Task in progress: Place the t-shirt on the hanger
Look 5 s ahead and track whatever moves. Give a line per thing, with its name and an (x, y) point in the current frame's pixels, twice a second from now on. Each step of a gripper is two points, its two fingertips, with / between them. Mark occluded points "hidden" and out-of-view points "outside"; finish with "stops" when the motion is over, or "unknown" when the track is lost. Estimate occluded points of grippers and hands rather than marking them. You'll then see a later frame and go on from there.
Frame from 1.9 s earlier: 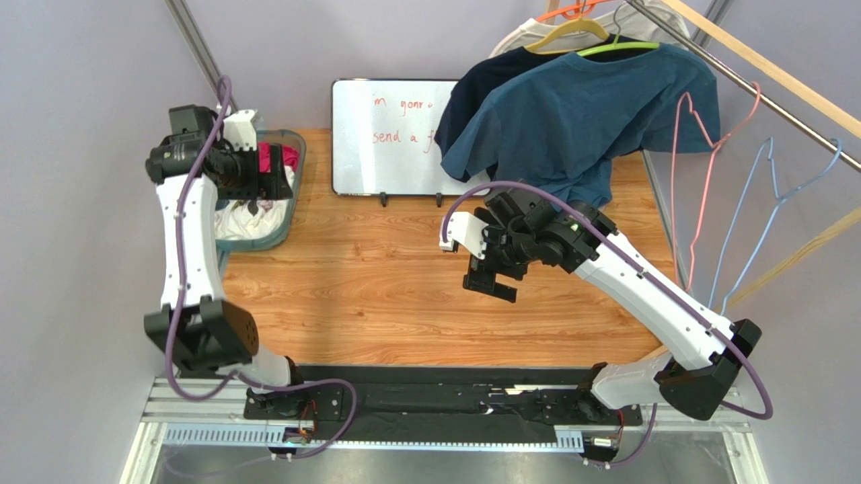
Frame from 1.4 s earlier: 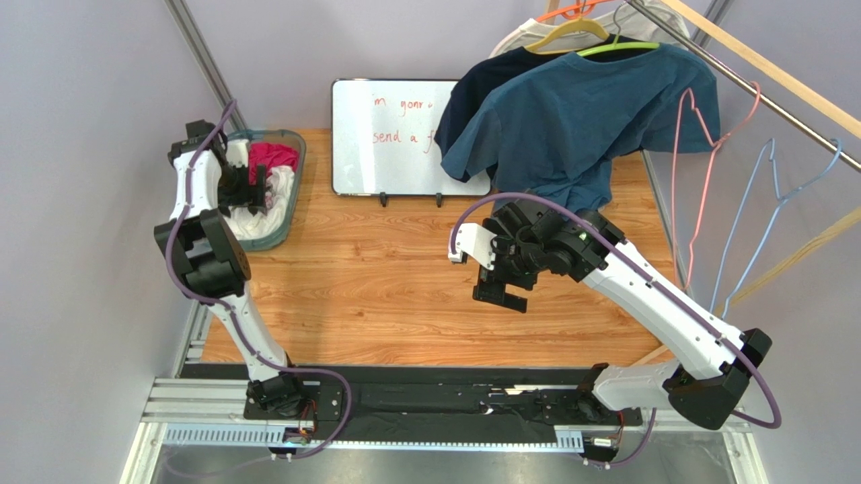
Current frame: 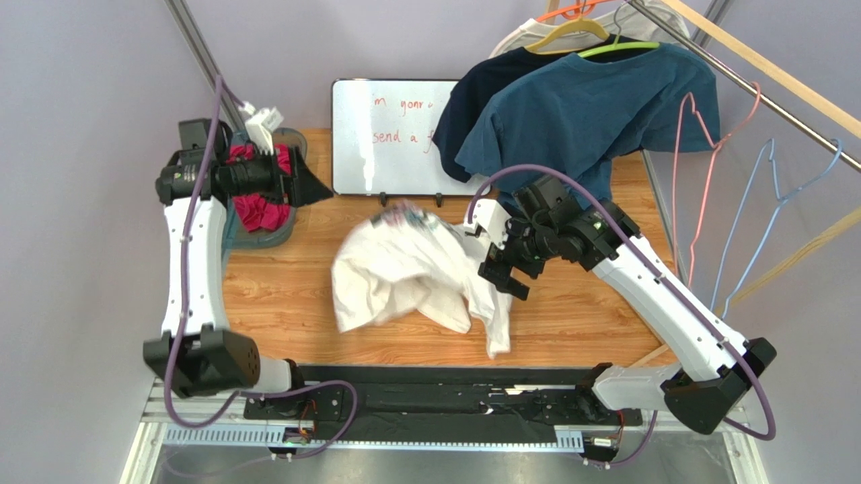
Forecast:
white floral t-shirt: (418, 273) (429, 284) (431, 283) (420, 277) (407, 274) (404, 271) (398, 256) (387, 235) (347, 213) (395, 299) (400, 307)
robot's left gripper: (307, 189)/(331, 193) (348, 300)/(356, 335) (339, 306)/(341, 320) (348, 259)/(361, 298) (368, 218)/(389, 250) (359, 236)/(381, 266) (356, 240)/(377, 271) (309, 216)/(309, 216) (302, 227)/(302, 227) (392, 329)/(384, 358) (362, 247)/(367, 263)
robot's right gripper: (500, 289)/(513, 248) (502, 334)/(509, 307) (518, 332)/(518, 331) (464, 219)/(464, 219) (388, 216)/(388, 216) (392, 192)/(392, 192) (402, 167)/(402, 167) (412, 125)/(412, 125) (431, 134)/(431, 134) (522, 290)/(530, 268) (497, 284)/(505, 270)

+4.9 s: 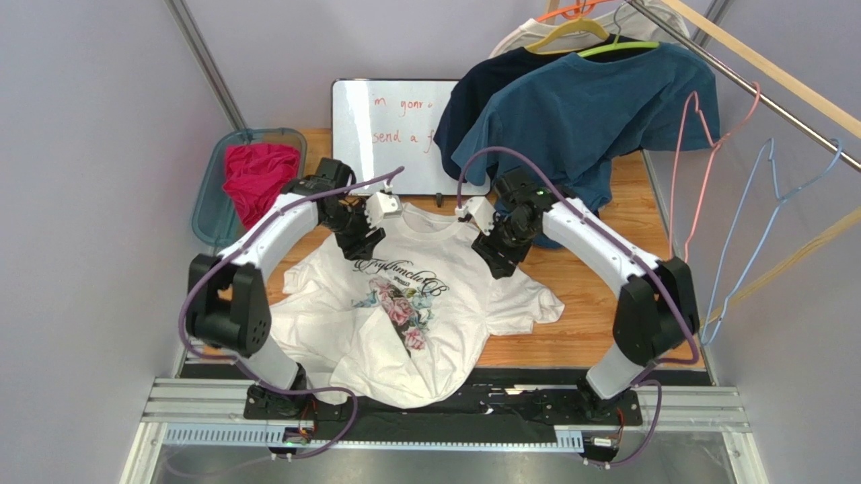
white floral t-shirt: (400, 307) (401, 307) (408, 308) (408, 308) (407, 309) (406, 319) (403, 327) (400, 333) (403, 301) (409, 240) (429, 239)
robot's left gripper: (364, 239)/(370, 258) (367, 298)/(367, 300) (369, 242)/(374, 258) (351, 219)/(364, 233) (361, 239)/(361, 239) (346, 202)/(346, 202) (339, 308)/(338, 334) (385, 262)/(379, 283) (382, 298)/(381, 301) (328, 108)/(328, 108) (318, 203)/(318, 203)
robot's right gripper: (496, 278)/(505, 262) (519, 297)/(523, 291) (511, 255)/(520, 242) (495, 249)/(507, 235) (498, 258)/(498, 258) (493, 238)/(493, 238) (531, 310)/(531, 310) (528, 307)/(528, 307) (527, 305)/(527, 305) (530, 144)/(530, 144) (540, 212)/(540, 212)

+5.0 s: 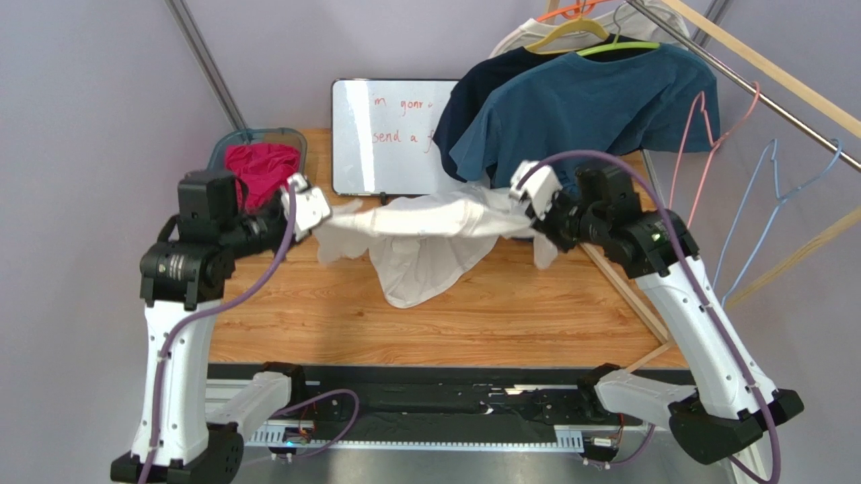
white floral t-shirt: (429, 239) (418, 277) (428, 281) stops
pink wire hanger: (701, 171) (701, 171) (701, 171) (701, 171) (701, 171) (701, 171) (700, 170) (694, 164) (677, 152) (594, 208) (508, 284)
robot's left gripper: (320, 220)/(320, 220) (341, 239)/(341, 239) (342, 322)/(342, 322) (340, 305)/(342, 317) (341, 252)/(356, 292) (339, 226)/(365, 262) (335, 223)/(363, 258) (334, 223)/(362, 258) (335, 220)/(362, 256) (349, 231)/(370, 267) (369, 265)/(375, 304)
robot's right gripper: (538, 227)/(538, 227) (514, 246)/(514, 246) (521, 314)/(521, 314) (524, 322)/(530, 303) (538, 261)/(554, 231) (653, 225)/(704, 223) (672, 211)/(711, 227) (672, 198)/(672, 198) (674, 185)/(674, 185) (600, 243)/(600, 243) (540, 299)/(540, 299)

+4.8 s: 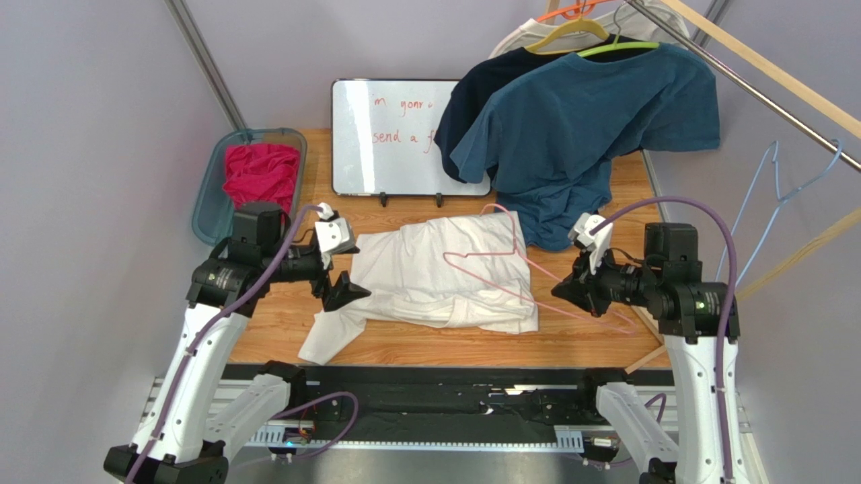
pink wire hanger: (519, 273) (482, 308) (474, 309) (468, 322) (471, 323) (481, 307) (503, 307) (498, 300) (489, 296) (479, 294) (458, 287)
robot's left gripper: (360, 252)/(371, 291) (409, 272)/(406, 313) (432, 307)/(431, 311) (429, 314)/(429, 314) (430, 313)/(430, 313) (432, 302)/(432, 302) (392, 276)/(394, 297) (384, 284)/(383, 307) (383, 294)/(380, 311) (383, 305)/(383, 305) (391, 282)/(391, 282)
robot's right gripper: (554, 290)/(554, 290) (528, 317)/(528, 317) (519, 317)/(519, 317) (501, 314)/(503, 281) (489, 328)/(489, 290) (476, 302)/(477, 288) (494, 298)/(494, 298) (484, 296)/(484, 296) (473, 289)/(473, 289) (464, 286)/(464, 285) (442, 276)/(442, 276)

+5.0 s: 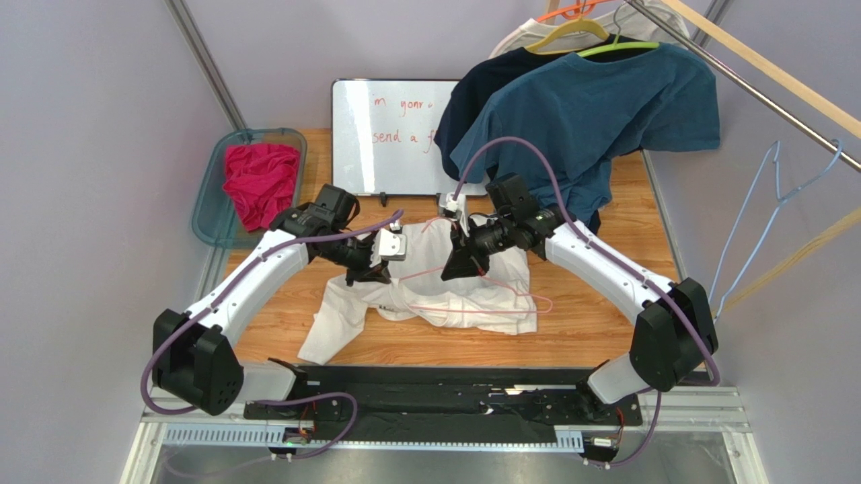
pink wire hanger: (457, 286) (440, 278) (432, 267) (427, 265) (424, 270) (421, 279) (420, 282) (412, 277) (402, 266) (420, 259) (429, 244)
robot's left gripper: (391, 282)/(391, 282) (401, 267)/(401, 267) (409, 249)/(409, 251) (368, 239)/(369, 268) (390, 265)/(390, 265) (391, 276)/(391, 276) (394, 277)/(394, 277) (385, 270)/(385, 270) (366, 267)/(366, 267) (393, 260)/(393, 260) (402, 243)/(402, 243)
robot's right gripper: (442, 276)/(442, 276) (425, 271)/(425, 271) (413, 255)/(413, 255) (407, 253)/(407, 253) (398, 264)/(398, 263) (440, 235)/(449, 221) (444, 295)/(458, 282) (466, 298)/(466, 298) (492, 282)/(492, 282) (486, 268)/(486, 268) (489, 264)/(503, 239)

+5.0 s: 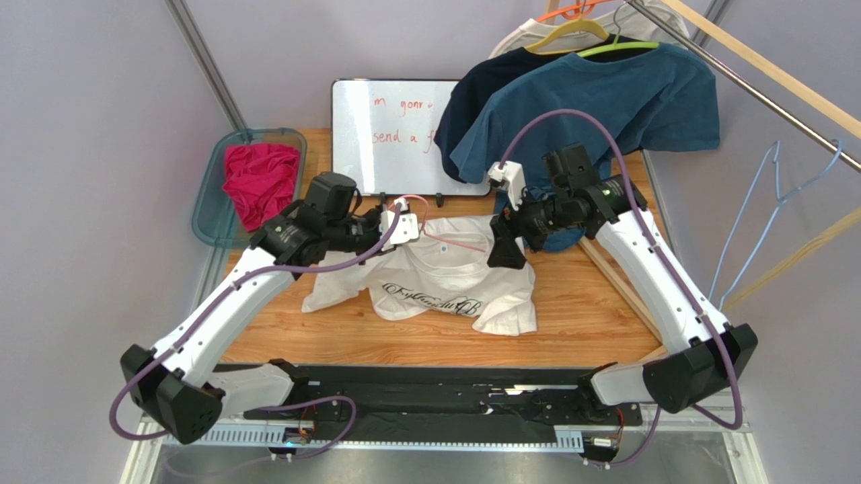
white floral t-shirt: (433, 273) (433, 274) (434, 274) (441, 274) (445, 274) (445, 274) (448, 277) (464, 268) (520, 281) (551, 251) (535, 239)
pink wire hanger: (429, 243) (434, 250) (436, 251) (464, 249) (471, 253) (474, 256) (477, 261) (511, 245) (591, 266) (641, 210) (628, 159)
robot's left gripper: (402, 243)/(402, 243) (411, 249)/(411, 249) (412, 249)/(412, 249) (380, 242)/(382, 250) (392, 227)/(393, 249) (409, 244)/(409, 251) (378, 238)/(378, 255) (386, 212)/(389, 243) (387, 218)/(391, 250) (391, 221)/(395, 254) (395, 222)/(398, 254)
robot's right gripper: (489, 264)/(503, 239) (458, 260)/(461, 235) (434, 246)/(434, 246) (461, 243)/(461, 243) (468, 250)/(468, 250) (468, 255)/(468, 255) (478, 263)/(478, 263) (519, 243)/(519, 243) (603, 258)/(603, 258) (639, 192)/(639, 192) (636, 127)/(636, 127)

